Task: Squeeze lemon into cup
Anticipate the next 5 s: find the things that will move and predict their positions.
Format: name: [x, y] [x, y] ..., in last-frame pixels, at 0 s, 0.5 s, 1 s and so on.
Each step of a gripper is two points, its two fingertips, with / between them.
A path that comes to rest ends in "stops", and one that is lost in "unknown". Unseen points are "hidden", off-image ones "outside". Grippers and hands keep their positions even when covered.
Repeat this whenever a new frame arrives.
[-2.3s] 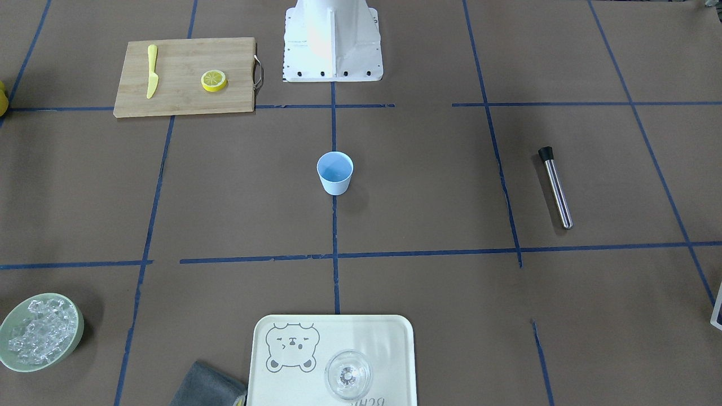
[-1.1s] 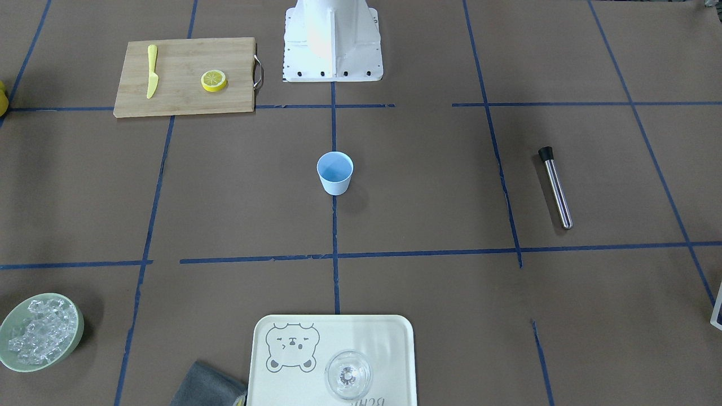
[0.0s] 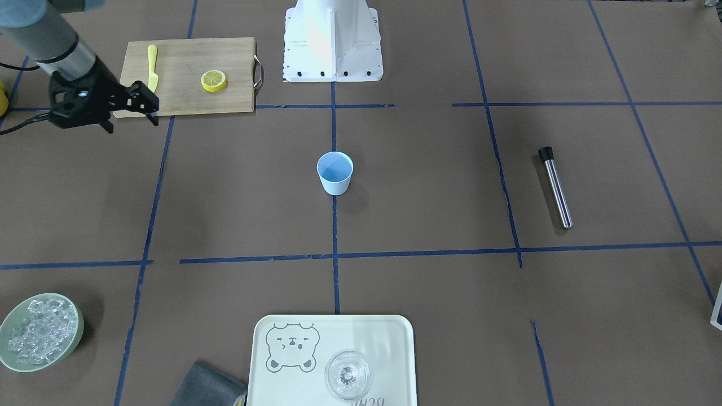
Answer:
yellow lemon slice: [213, 79] [213, 79] [213, 79] [213, 79] [212, 79] [210, 76] [209, 71] [229, 92] [251, 115] [273, 133] [298, 148]
robot's right gripper: [157, 122]/[116, 129] [225, 85]/[189, 88] [231, 74]/[197, 74] [229, 81]/[195, 80] [228, 82]/[197, 81] [224, 83]/[204, 82] [222, 78]/[203, 78] [224, 87]/[204, 86] [252, 114]/[232, 114] [298, 150]/[276, 147] [330, 171]/[307, 167]

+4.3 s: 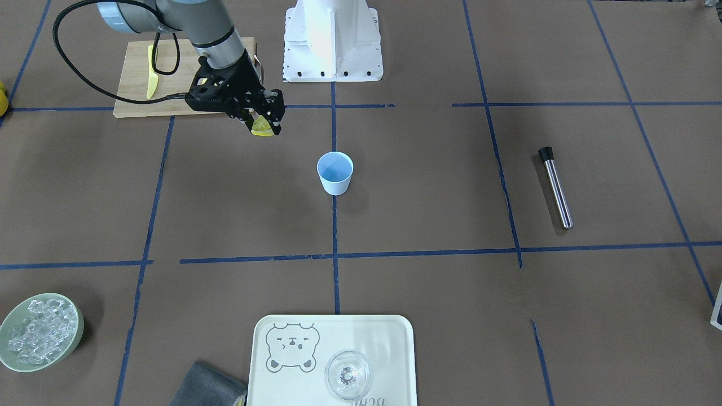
yellow lemon slice: [262, 126] [286, 141] [310, 155] [325, 165] [331, 170] [337, 175] stops
robot's left gripper: outside outside outside outside outside outside outside/[704, 162] [641, 189]/[604, 184] [585, 206]/[550, 203] [576, 208]/[546, 206] [571, 209]/[551, 208]
robot's right gripper: [277, 134]/[256, 132] [320, 164]/[298, 161] [334, 171]/[311, 167] [340, 165]/[317, 161] [341, 164]/[316, 160] [345, 163]/[312, 157] [300, 168]/[263, 162] [192, 183]/[149, 182] [159, 186]/[115, 187] stops

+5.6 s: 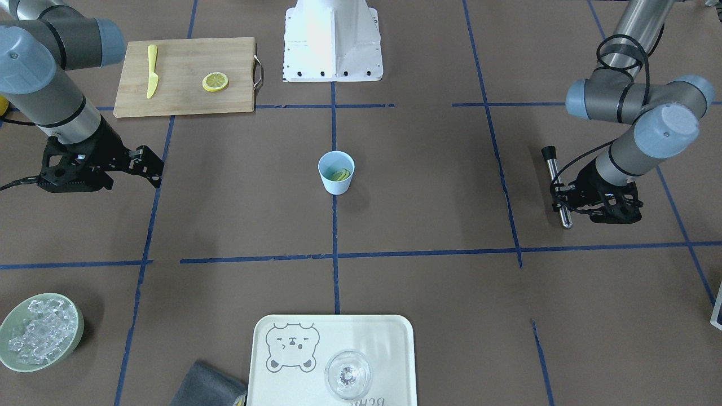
steel muddler with black tip: [557, 186] [506, 181] [456, 177] [399, 158] [350, 140] [346, 149] [342, 158] [340, 161] [337, 164] [338, 164] [341, 160]
robot's left gripper: [564, 209]/[553, 208] [548, 205]/[536, 203] [471, 190]/[457, 183] [386, 158]/[372, 147] [354, 147]/[339, 137] [349, 158]/[335, 150] [345, 160]/[332, 152] [340, 167]/[327, 160] [340, 173]/[327, 166] [340, 174]/[327, 168] [331, 156]/[318, 149]
robot's right gripper: [158, 185]/[114, 186] [159, 183]/[115, 185] [156, 184]/[112, 186] [146, 187]/[101, 187] stops

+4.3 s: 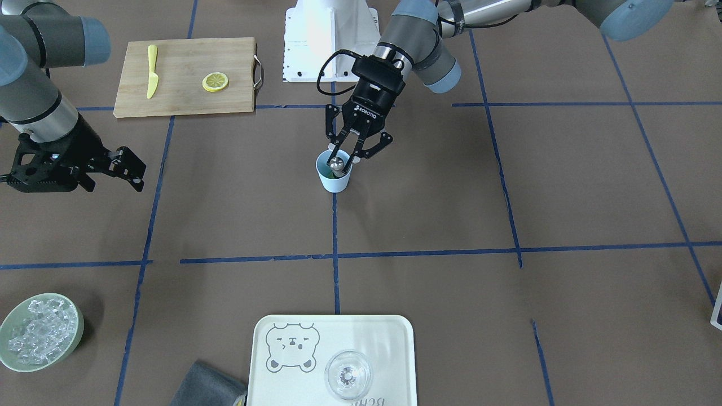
steel muddler with black tip: [336, 166] [340, 162] [343, 158] [346, 153] [429, 163] [514, 173] [577, 180] [570, 177] [563, 175] stops
robot's left gripper: [340, 174]/[327, 167] [337, 171]/[325, 164] [328, 139]/[314, 130] [346, 155]/[330, 146] [428, 179]/[413, 171] [551, 191]/[536, 186] [583, 189]/[571, 188] [573, 194]/[562, 195] [573, 196]/[561, 196] stops

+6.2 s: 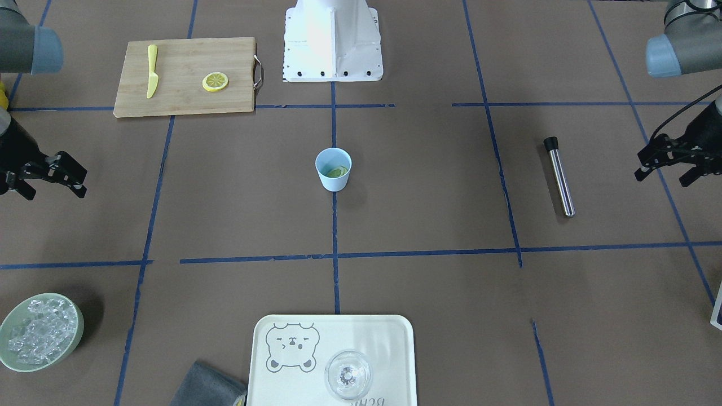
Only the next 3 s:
robot's left gripper: [680, 185]/[637, 179] outside outside outside outside stops
robot's right gripper: [82, 194]/[35, 196] outside outside outside outside stops

